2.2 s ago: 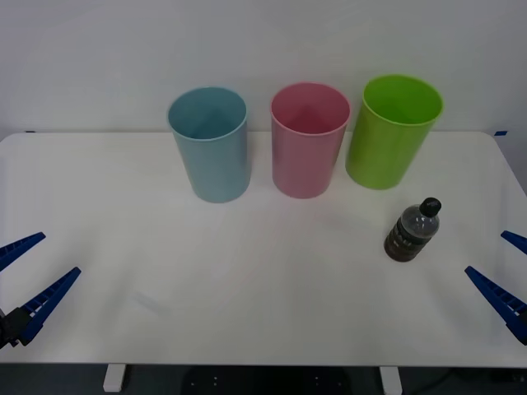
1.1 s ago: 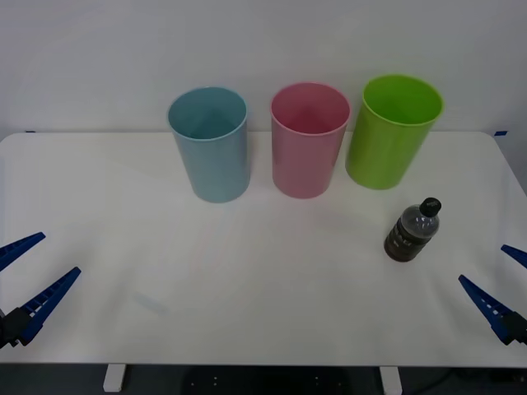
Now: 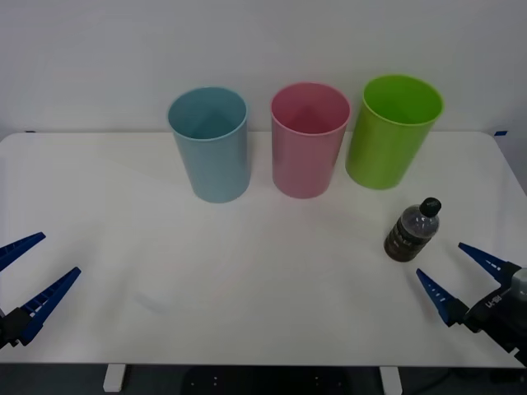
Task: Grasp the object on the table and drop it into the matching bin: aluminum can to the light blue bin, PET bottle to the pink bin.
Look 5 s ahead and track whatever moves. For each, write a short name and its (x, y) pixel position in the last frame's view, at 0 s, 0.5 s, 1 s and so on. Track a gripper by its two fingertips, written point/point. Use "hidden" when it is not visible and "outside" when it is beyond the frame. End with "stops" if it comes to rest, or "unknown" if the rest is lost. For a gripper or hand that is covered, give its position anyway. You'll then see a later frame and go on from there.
PET bottle with black cap: (413, 231) (413, 231) (413, 231) (412, 231) (410, 232) (409, 233) (412, 224) (415, 197) (412, 165) (396, 125) (380, 86)
robot's right gripper: (422, 271)/(460, 247) (402, 261)/(440, 240) (388, 248)/(427, 229) (380, 239)/(419, 221) (384, 236)/(415, 222) (394, 231)/(403, 227) (395, 223)/(403, 219) (392, 203)/(400, 199) (390, 165)/(398, 161) (383, 113)/(390, 108) (359, 80)/(366, 75)

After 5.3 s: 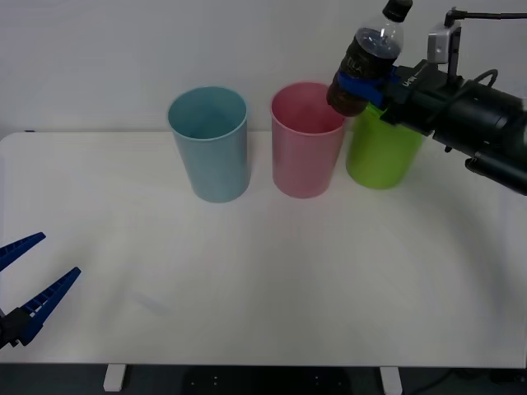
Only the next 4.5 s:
PET bottle with black cap: (369, 59) (338, 54) (320, 68) (310, 114) (306, 146) (309, 152) stops
robot's right gripper: (344, 68)/(351, 63) (316, 60)/(323, 56) (303, 63)/(311, 58) (292, 72)/(325, 48) (305, 75)/(340, 50) (334, 100)/(370, 70) (365, 143)/(400, 107) (392, 191)/(426, 152) (413, 230)/(448, 193) (426, 254)/(463, 218)

